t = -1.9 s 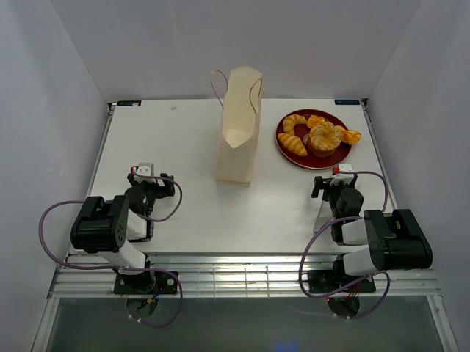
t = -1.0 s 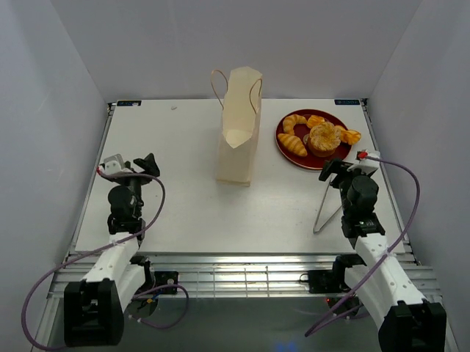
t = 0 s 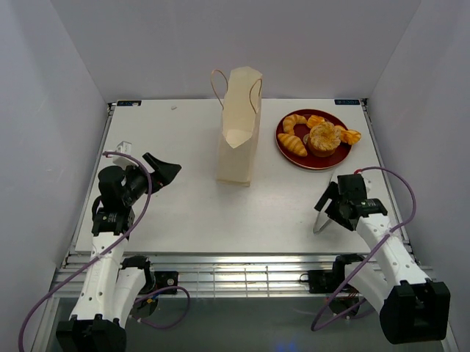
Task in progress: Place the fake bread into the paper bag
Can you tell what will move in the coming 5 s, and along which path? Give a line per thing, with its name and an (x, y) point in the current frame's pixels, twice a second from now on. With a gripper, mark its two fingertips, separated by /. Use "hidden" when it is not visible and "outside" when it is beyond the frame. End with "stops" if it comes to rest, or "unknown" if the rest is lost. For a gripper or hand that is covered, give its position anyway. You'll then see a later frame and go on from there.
metal tongs: (333, 202) (333, 202) (333, 200) (333, 194) (334, 173) (333, 160) (342, 149) (341, 148) (340, 148) (342, 150) (346, 153)
robot's left gripper: (164, 174)/(179, 165) (169, 171)/(182, 163) (170, 170)/(182, 162) (169, 167)/(181, 160) (167, 157)/(180, 151) (174, 121)/(184, 115) (192, 95)/(199, 89) (209, 93)/(216, 87) (213, 89)/(218, 83) (215, 87)/(216, 85) (216, 86)/(216, 85)
robot's right gripper: (319, 209)/(339, 222) (319, 212)/(341, 224) (326, 208)/(333, 212) (326, 199)/(335, 204) (328, 180)/(339, 185) (326, 165)/(337, 171) (336, 155)/(347, 163) (336, 153)/(346, 161) (335, 156)/(345, 164) (336, 155)/(347, 163) (338, 163)/(349, 171)

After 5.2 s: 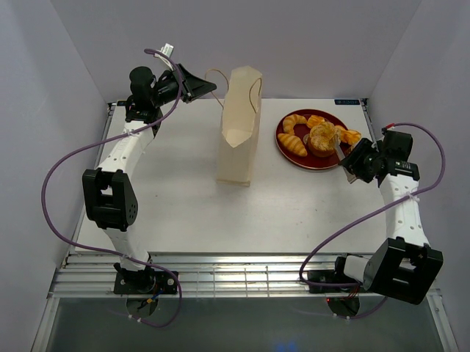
metal tongs: (348, 155) (344, 153) (345, 151) (349, 140) (312, 91) (269, 98) (274, 114) (280, 119) stops
large round bun: (323, 139) (323, 139) (325, 137) (329, 119) (276, 55) (225, 68) (238, 89) (248, 95) (253, 101) (251, 110) (246, 137)
robot's left gripper: (216, 85)/(216, 85) (216, 86)/(217, 86) (217, 88)/(217, 88) (217, 92)/(217, 92) (217, 97)/(217, 97) (217, 99)/(217, 98) stops
robot's right gripper: (340, 164)/(350, 171) (338, 159)/(346, 166) (339, 159)/(343, 164) (347, 145)/(352, 149) (314, 104)/(319, 105) (274, 111)/(278, 112) (276, 125)/(281, 126) (284, 131)/(289, 132) (287, 136)/(293, 137) stops

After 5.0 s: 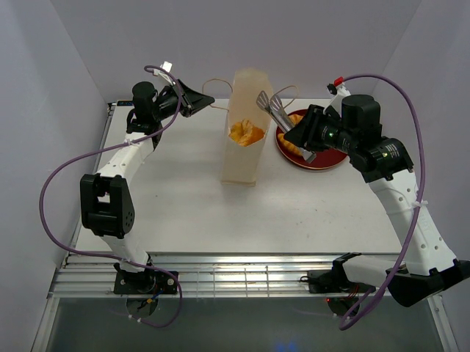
metal tongs: (283, 122) (281, 111) (306, 108) (337, 123) (338, 145) (325, 148) (310, 132) (307, 129) (300, 134) stops
large round bun: (246, 136) (242, 149) stops
robot's left gripper: (214, 99)/(214, 99) (214, 99)/(214, 99) (214, 102)/(214, 101) (214, 103)/(214, 103) (213, 105)/(213, 104) (213, 106)/(213, 105) (213, 105)/(213, 105) (213, 106)/(213, 106) stops
robot's right gripper: (285, 135)/(294, 137) (284, 126)/(293, 127) (311, 98)/(322, 100) (332, 135)/(344, 138) (332, 152)/(342, 155) (318, 154)/(326, 157) (309, 138)/(315, 142) (306, 134)/(313, 139) (299, 140)/(306, 144) stops

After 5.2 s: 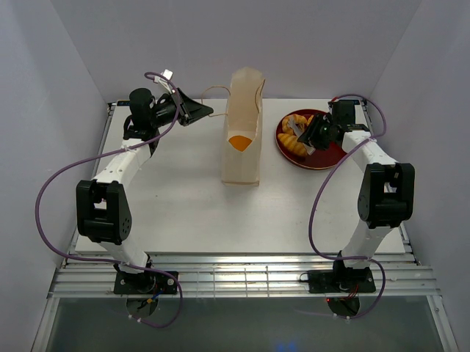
metal tongs: (300, 135) (298, 135) (297, 136) (300, 136) (305, 131) (302, 118) (296, 104) (279, 108) (275, 121) (275, 138) (275, 146)
curved croissant: (293, 123) (293, 123) (294, 122) (295, 120) (299, 116) (290, 94) (280, 70) (250, 70) (245, 87) (248, 108) (249, 132)
robot's right gripper: (298, 140)/(306, 145) (296, 139)/(304, 144) (295, 142)/(302, 146) (299, 142)/(304, 145) (305, 136)/(310, 138) (309, 127)/(315, 129) (299, 118)/(304, 119) (286, 125)/(291, 123) (273, 149)/(277, 148) (279, 158)/(285, 157) (281, 159)/(289, 158)

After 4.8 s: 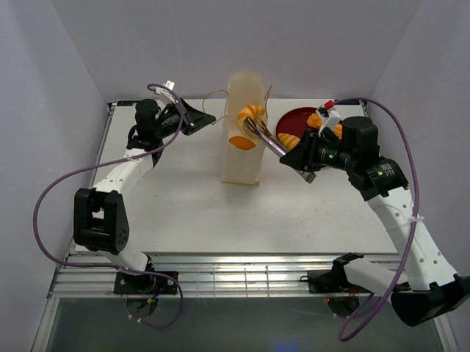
metal tongs: (275, 146) (274, 145) (295, 134) (320, 120) (329, 125) (315, 157) (339, 153) (330, 153) (333, 153) (337, 154) (338, 153)
curved croissant: (250, 120) (248, 145) hidden hidden hidden hidden hidden hidden hidden hidden hidden
robot's right gripper: (281, 158)/(287, 158) (281, 160)/(289, 159) (283, 150)/(292, 148) (311, 118)/(323, 117) (326, 134)/(339, 136) (311, 165)/(322, 166) (331, 159)/(339, 165) (325, 158)/(330, 166) (330, 159)/(332, 168) (335, 159)/(335, 167) (337, 157)/(336, 165)

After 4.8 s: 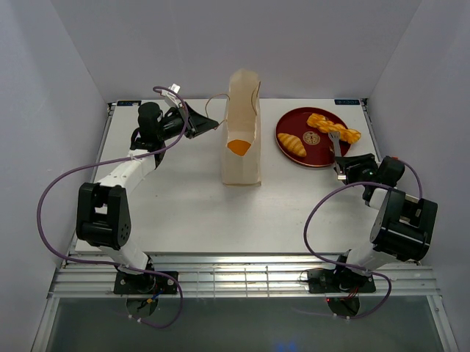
metal tongs: (338, 155) (339, 150) (340, 147) (341, 146) (340, 146) (334, 128) (329, 111) (324, 96) (310, 90) (276, 118) (282, 125)
long braided bread: (333, 128) (333, 128) (333, 128) (333, 128) (333, 127) (323, 107) (313, 83) (303, 60) (278, 57) (239, 98) (250, 104)
robot's right gripper: (336, 158)/(336, 166) (338, 153)/(337, 162) (338, 150)/(337, 159) (338, 149)/(338, 156) (337, 150)/(337, 155) (334, 134)/(336, 138) (319, 125)/(322, 127) (326, 114)/(331, 114) (319, 111)/(323, 109) (282, 131)/(286, 130) (289, 138)/(295, 136)

